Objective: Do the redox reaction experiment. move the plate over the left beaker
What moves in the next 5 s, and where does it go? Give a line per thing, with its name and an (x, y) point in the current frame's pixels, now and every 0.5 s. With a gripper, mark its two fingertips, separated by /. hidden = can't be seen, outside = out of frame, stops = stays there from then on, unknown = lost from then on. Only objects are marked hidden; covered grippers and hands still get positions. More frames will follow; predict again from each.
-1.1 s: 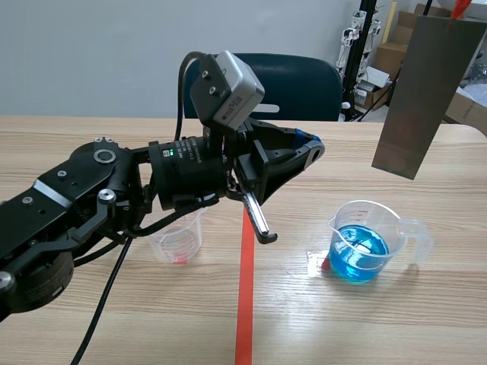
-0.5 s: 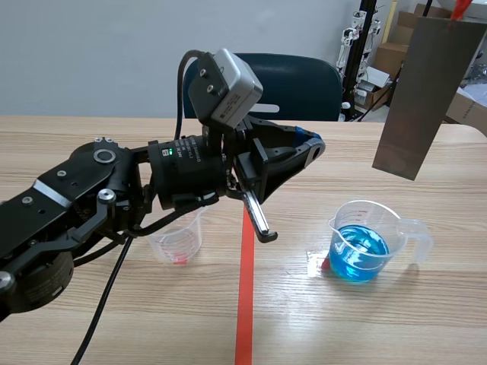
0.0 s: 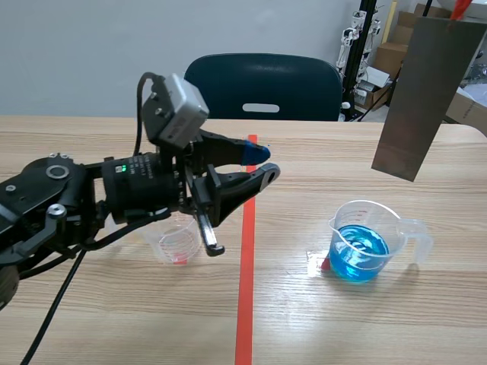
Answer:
gray metal plate: (423, 97) (413, 91) (357, 83) (275, 72) (207, 66) (139, 59) (128, 64) (117, 68) (111, 71) stops
robot's left gripper: (272, 164)/(278, 175) (171, 188)/(184, 224) (58, 232)/(67, 311) outside outside outside outside outside outside outside outside

